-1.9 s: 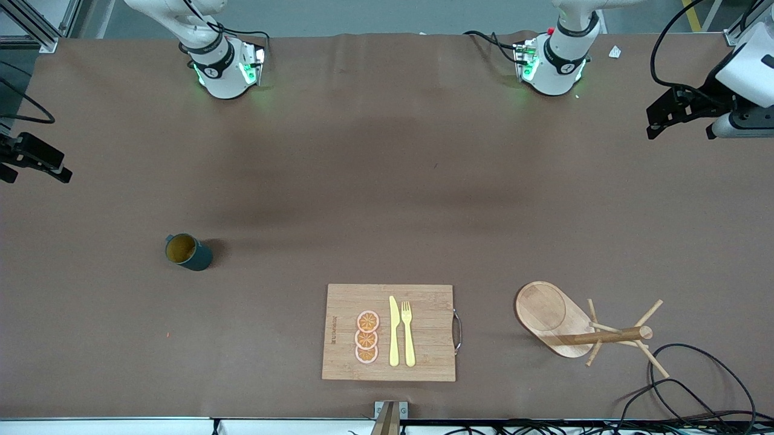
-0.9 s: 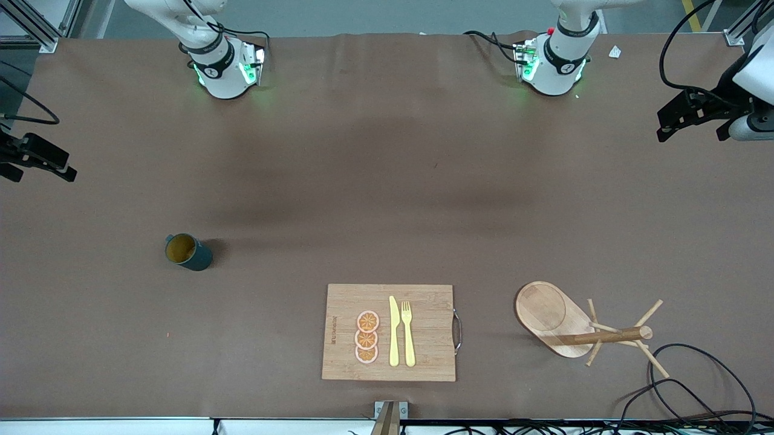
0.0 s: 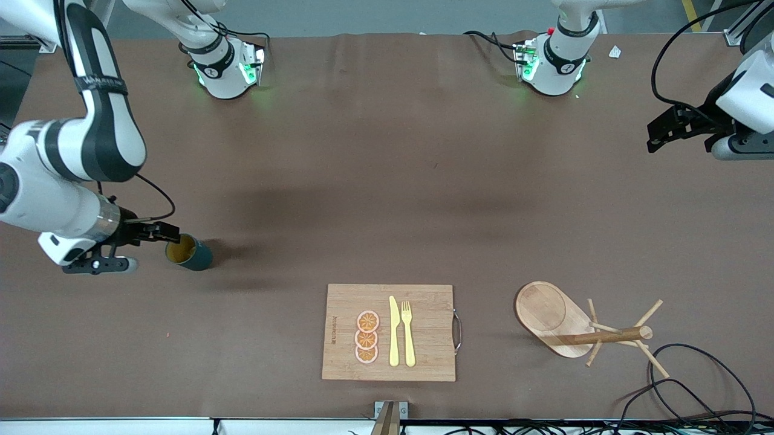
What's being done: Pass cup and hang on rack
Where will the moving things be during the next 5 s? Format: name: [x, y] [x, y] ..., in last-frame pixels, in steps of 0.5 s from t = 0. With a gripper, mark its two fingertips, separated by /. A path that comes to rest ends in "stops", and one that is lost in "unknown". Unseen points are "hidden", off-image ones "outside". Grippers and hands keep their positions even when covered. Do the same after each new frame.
dark teal mug: [189, 251] [189, 251] [192, 252] [206, 255] [221, 258] [305, 251] [385, 250] [414, 245] [423, 240] stops
robot's left gripper: [650, 149]/[703, 148] [645, 156]/[697, 156] [644, 157]/[696, 159] [640, 159]/[692, 162] [638, 167]/[690, 170] [629, 168]/[681, 173] [626, 167]/[678, 173] [625, 170]/[676, 175] [625, 170]/[677, 175] [627, 170]/[679, 174] [582, 165]/[632, 163]
robot's right gripper: [138, 241]/[175, 239] [172, 244]/[205, 245] [189, 248]/[210, 249] [197, 250]/[199, 250] [216, 253]/[217, 253] [314, 240]/[315, 240] [393, 240]/[394, 240] [425, 233]/[426, 232] [429, 228]/[431, 228] [424, 231]/[440, 226] [406, 248]/[441, 239]

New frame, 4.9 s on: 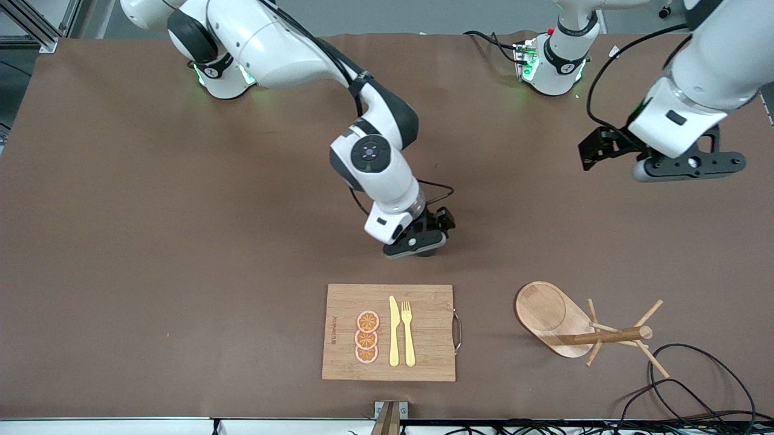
robot's left gripper: [587, 166]/[637, 164] [542, 165]/[590, 158] [430, 198]/[469, 184] [405, 218]/[438, 201] [375, 218]/[400, 197] [376, 224]/[394, 203] [382, 240]/[398, 219] [390, 239]/[404, 220] [399, 238]/[410, 222] stops
robot's right gripper: [410, 245]/[445, 235] [302, 282]/[342, 280] [165, 285]/[206, 290] [99, 257]/[141, 266] [70, 208]/[114, 214] [48, 184]/[96, 186] [38, 178]/[88, 179] [32, 177]/[83, 178] stops

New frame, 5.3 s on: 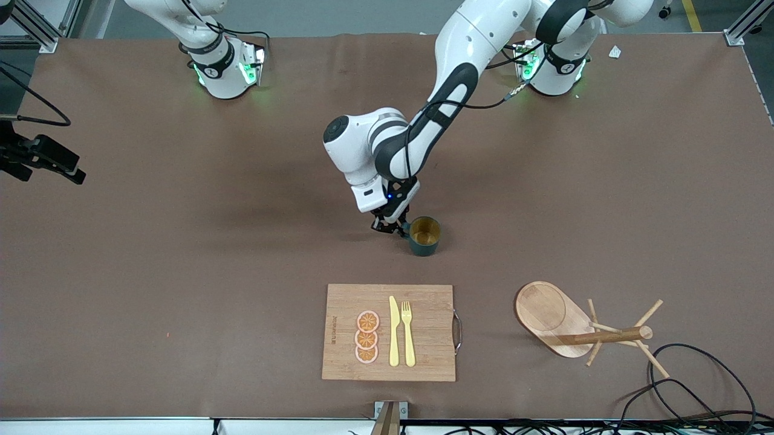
dark teal mug: [423, 237] [422, 237] [438, 243] [498, 269] [548, 292] [562, 297] [562, 306] [567, 313] [573, 317] [580, 319] [587, 321]
robot's left gripper: [400, 232]/[404, 226] [396, 231]/[400, 225] [409, 233]/[413, 226] [483, 261]/[485, 252] [546, 283]/[546, 274] [567, 284]/[567, 277] [569, 294]/[568, 287] [583, 304]/[580, 296] [582, 308]/[579, 300] [601, 315]/[597, 307] [604, 314]/[600, 306]

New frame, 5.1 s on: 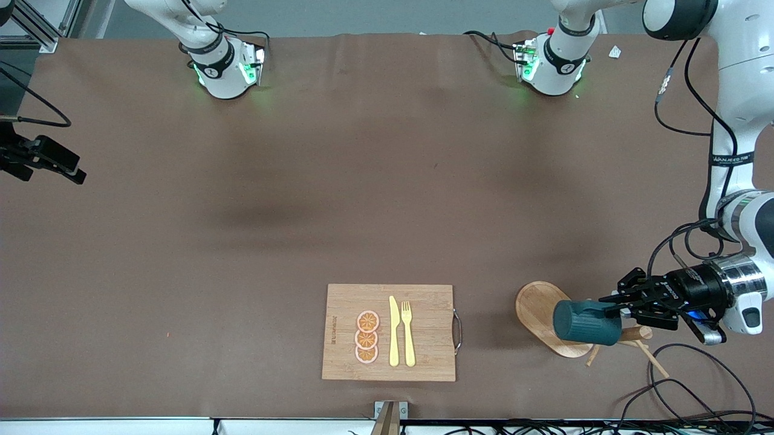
robot's left gripper: [605, 313]/[601, 305] [610, 311]/[605, 303] [615, 307]/[610, 299] [616, 307]/[611, 300] [617, 307]/[612, 300] [617, 309]/[609, 299] [628, 316]/[609, 291] [605, 301]/[597, 275] [581, 282]/[598, 265] [604, 264]/[643, 258] [645, 244]/[693, 244]

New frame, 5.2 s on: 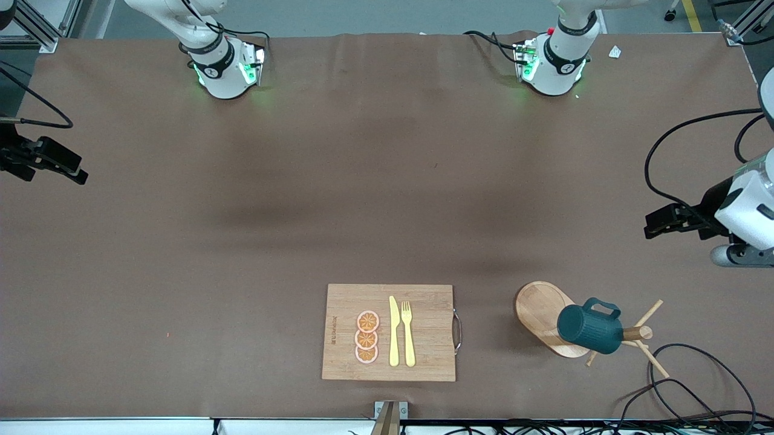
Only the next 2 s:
robot's left gripper: [648, 234]/[698, 235] [661, 205]/[716, 206] [658, 173]/[713, 174] [652, 135]/[706, 136] [648, 123]/[700, 123]

